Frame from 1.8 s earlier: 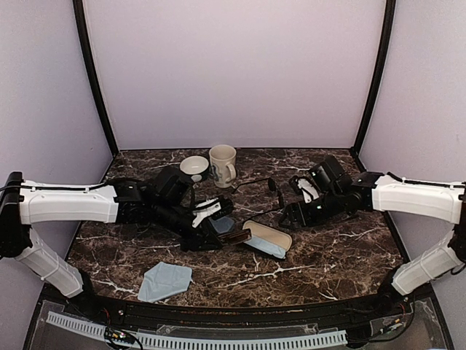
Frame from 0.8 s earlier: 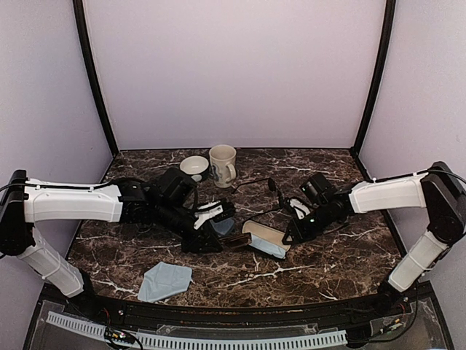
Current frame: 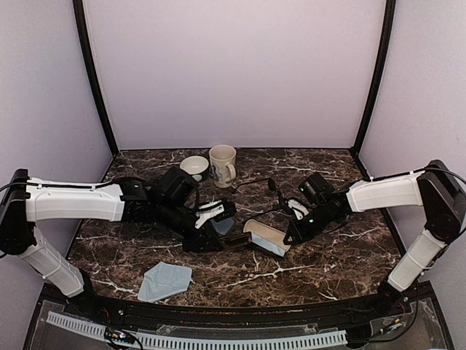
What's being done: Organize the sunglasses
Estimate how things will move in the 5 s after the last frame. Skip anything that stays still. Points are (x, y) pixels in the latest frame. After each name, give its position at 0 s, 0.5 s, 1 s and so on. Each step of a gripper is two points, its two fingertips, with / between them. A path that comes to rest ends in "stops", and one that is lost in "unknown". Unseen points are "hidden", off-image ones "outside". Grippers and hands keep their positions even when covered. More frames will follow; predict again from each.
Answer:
brown sunglasses: (229, 241) (229, 242) (229, 245) (226, 254) (230, 261) (236, 263) (237, 266) (237, 265) (235, 261) (234, 259) (234, 258)
open black glasses case with beige lining: (267, 238) (263, 241) (245, 252) (237, 259) (237, 260) (237, 260) (237, 259) (237, 259) (236, 257) stops
folded light blue cloth: (265, 244) (261, 247) (244, 259) (236, 266) (237, 266) (237, 266) (237, 266) (237, 265) (236, 263) stops
robot's left gripper: (220, 242)/(222, 249) (220, 243)/(222, 250) (220, 247)/(221, 254) (215, 254)/(215, 261) (222, 263)/(222, 270) (230, 264)/(230, 270) (233, 264)/(233, 270) (233, 264)/(234, 269) (231, 261)/(232, 266) stops
robot's right gripper: (285, 242)/(287, 241) (283, 242)/(285, 241) (263, 246)/(264, 244) (256, 251)/(258, 248) (256, 250)/(258, 246) (254, 249)/(256, 245) (255, 248)/(257, 244) (256, 246)/(258, 242) (257, 243)/(259, 239) (256, 247)/(259, 241) (262, 244)/(269, 238)

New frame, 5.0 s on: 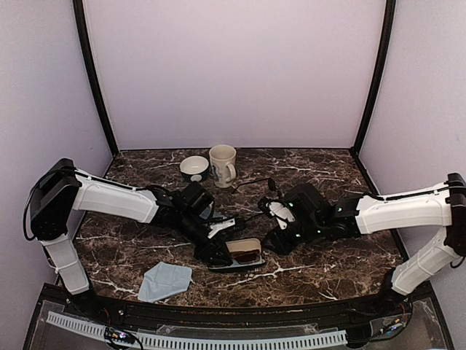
robot's right gripper: (262, 244)/(269, 238) (262, 250)/(271, 248) (262, 258)/(271, 256) (261, 259)/(269, 258) (261, 263)/(269, 262) (262, 266)/(268, 265) (263, 266)/(267, 265) (263, 265)/(268, 264) (264, 264)/(268, 263) stops

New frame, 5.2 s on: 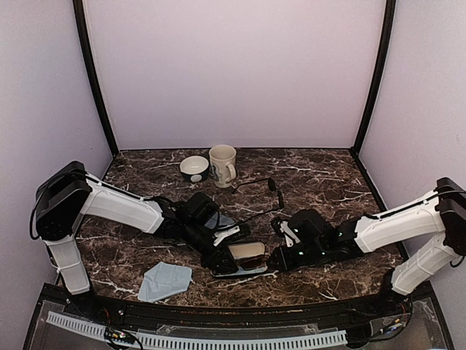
robot's right gripper: (267, 263)/(273, 261) (267, 261)/(275, 258) (262, 265)/(272, 260) (258, 271)/(267, 265) (257, 270)/(265, 264) (260, 265)/(268, 260) (263, 272)/(270, 270) (263, 272)/(270, 270) (264, 274)/(270, 272) stops

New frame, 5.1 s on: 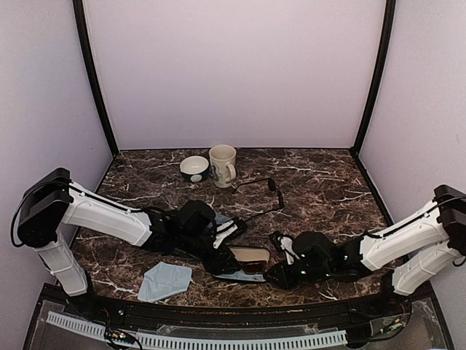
robot's left gripper: (233, 257)/(240, 268) (235, 257)/(243, 269) (232, 253)/(239, 267) (230, 255)/(236, 273) (242, 255)/(245, 273) (238, 258)/(240, 272) (239, 264)/(239, 275) (240, 265)/(240, 274) (240, 266)/(241, 273) (240, 269)/(241, 274) (241, 272)/(242, 274)

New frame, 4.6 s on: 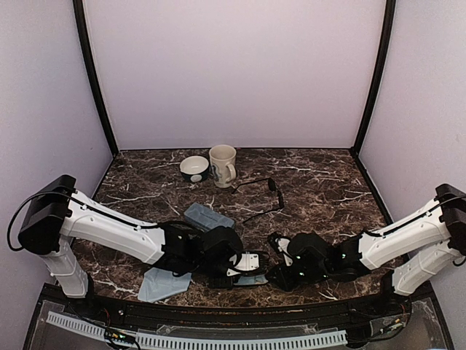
robot's left gripper: (240, 269)/(241, 274) (242, 272)/(242, 274) (242, 274)/(242, 276) (241, 275)/(241, 276) (242, 278)/(242, 280) (244, 280)/(244, 281) (244, 279)/(244, 281) (244, 278)/(244, 279) (244, 278)/(245, 279) (244, 277)/(245, 281) (242, 276)/(244, 287)

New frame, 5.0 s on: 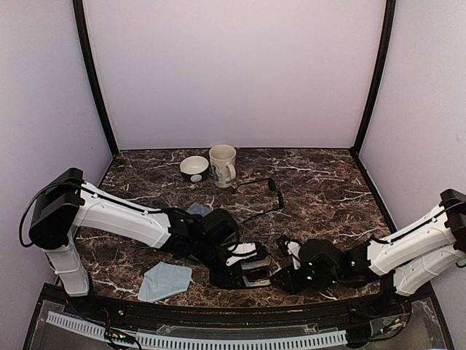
robot's left gripper: (242, 276)/(244, 287) (241, 272)/(244, 289) (243, 267)/(246, 291) (249, 263)/(250, 292) (252, 266)/(251, 296) (251, 266)/(249, 295) (252, 268)/(250, 295) (252, 267)/(251, 296) (245, 256)/(248, 288) (221, 233)/(231, 258) (216, 251)/(222, 267)

